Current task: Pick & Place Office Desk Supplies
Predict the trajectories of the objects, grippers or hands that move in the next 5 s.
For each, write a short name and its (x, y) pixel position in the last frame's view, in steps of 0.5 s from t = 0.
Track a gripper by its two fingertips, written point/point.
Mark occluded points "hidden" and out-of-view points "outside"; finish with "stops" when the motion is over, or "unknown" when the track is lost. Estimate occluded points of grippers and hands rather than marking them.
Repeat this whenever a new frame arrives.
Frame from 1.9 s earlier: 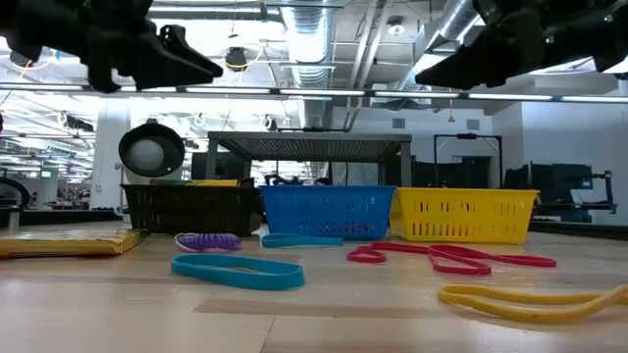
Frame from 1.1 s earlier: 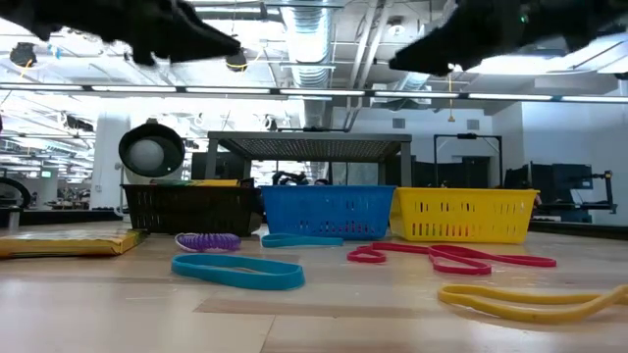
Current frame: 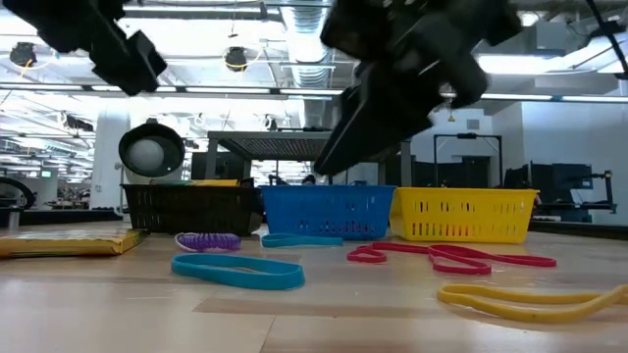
teal rubber band: (302, 240) (302, 240) (302, 240) (303, 240) (306, 240) (293, 224) (291, 140) (313, 139) (323, 158) (331, 184) (329, 186)
robot's left gripper: (156, 88)/(127, 63) (142, 71)/(106, 41) stops
robot's right gripper: (325, 170)/(316, 172) (295, 227)/(292, 225) (299, 242)/(297, 240) (303, 245)/(302, 243) (306, 246)/(306, 246) (285, 209)/(285, 209) (289, 127)/(289, 127) (314, 125)/(314, 125) (320, 162)/(320, 162) (319, 181)/(319, 181) (314, 182)/(314, 182)

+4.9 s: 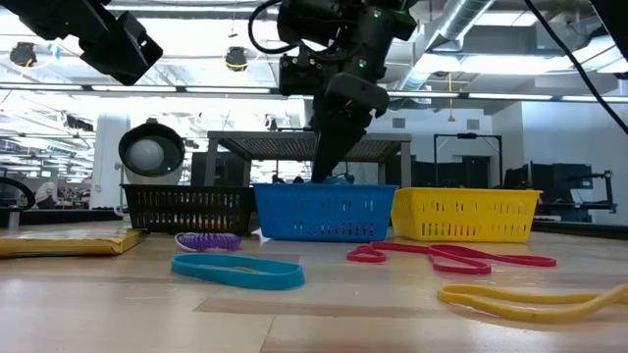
teal rubber band: (329, 184) (329, 191) (330, 210) hidden hidden hidden hidden hidden hidden hidden hidden
robot's left gripper: (144, 70)/(107, 41) (143, 70)/(107, 41) (143, 70)/(107, 41) (145, 66)/(108, 36) (145, 66)/(109, 37) (146, 66)/(109, 36) (174, 41)/(142, 10) (186, 46)/(159, 17) stops
robot's right gripper: (314, 182)/(314, 182) (315, 181)/(314, 182) (324, 183)/(320, 185) (337, 191)/(335, 190) (332, 136)/(329, 139) outside/(355, 9) outside (487, 12)/(455, 57) (482, 98)/(450, 135) (487, 200)/(470, 205) (484, 209)/(474, 212)

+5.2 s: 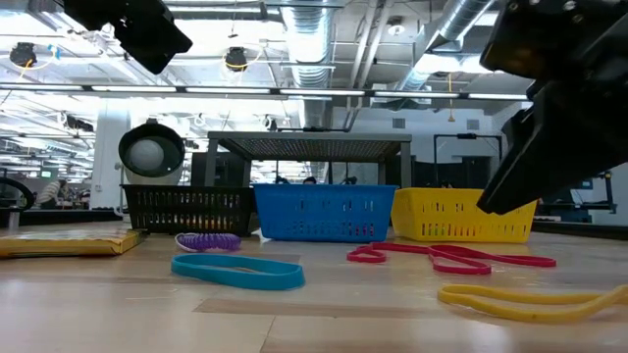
robot's right gripper: (490, 208)/(481, 209) (488, 218)/(483, 218) (488, 249)/(485, 245) (489, 249)/(486, 246) (495, 254)/(492, 253) (501, 259)/(498, 257) (500, 257)/(500, 257) (484, 246)/(484, 246) (472, 233)/(471, 234) (485, 246)/(482, 245) (491, 252)/(488, 251)

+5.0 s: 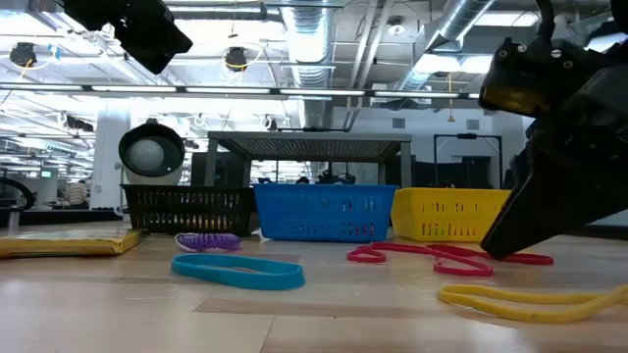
red rubber band: (485, 259) (473, 253) (461, 246) (449, 240) (376, 192) (324, 142) (306, 89) (320, 124) (321, 164) (322, 201) hidden
robot's left gripper: (189, 46)/(163, 17) (189, 46)/(163, 17) (188, 45)/(162, 17) (189, 46)/(163, 17) (189, 45)/(163, 17) (188, 45)/(163, 16) (189, 45)/(163, 16) (189, 45)/(164, 17) (183, 67)/(157, 41) (185, 57)/(158, 26) (186, 52)/(158, 20)
robot's right gripper: (491, 252)/(488, 251) (504, 265)/(500, 262) (503, 267)/(503, 267) (433, 202)/(433, 202) (349, 115)/(349, 115) (330, 32)/(330, 32) (324, 22)/(324, 22) (329, 69)/(329, 69) (323, 107)/(323, 107) (322, 170)/(322, 170) (331, 189)/(331, 189)

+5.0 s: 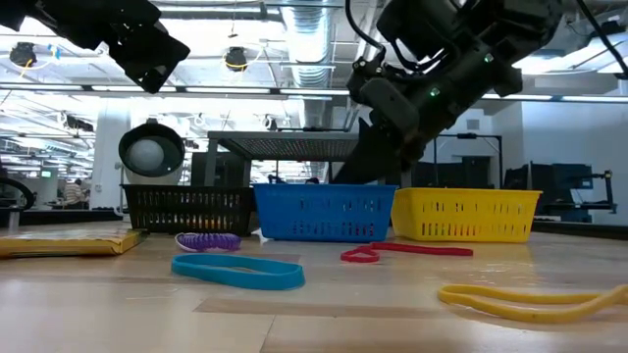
robot's left gripper: (186, 52)/(158, 20) (185, 52)/(158, 20) (181, 66)/(152, 38) (155, 50)/(123, 11) outside outside (211, 107)/(180, 92) (216, 138)/(187, 126) (228, 188)/(201, 182) (214, 205)/(186, 198) (217, 205)/(191, 199)
robot's right gripper: (331, 189)/(331, 189) (325, 179)/(332, 185) (315, 71)/(320, 90) outside outside outside outside outside outside outside outside

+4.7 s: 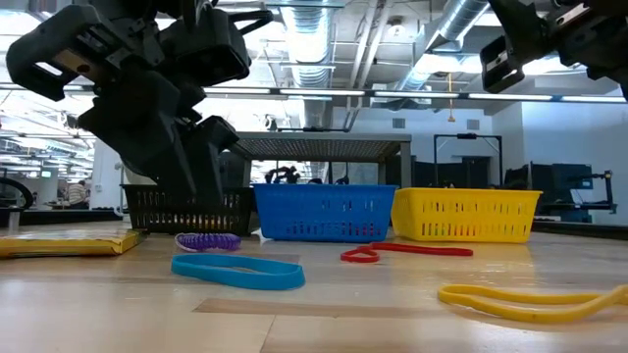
robot's left gripper: (216, 206)/(189, 199) (224, 199)/(199, 192) (284, 171)/(269, 162) (221, 228)/(197, 226) (215, 233)/(191, 236) (209, 236)/(185, 238) (206, 253)/(183, 257) (210, 228)/(195, 228) (211, 225)/(209, 225) (207, 225)/(185, 219) (217, 224)/(193, 217)

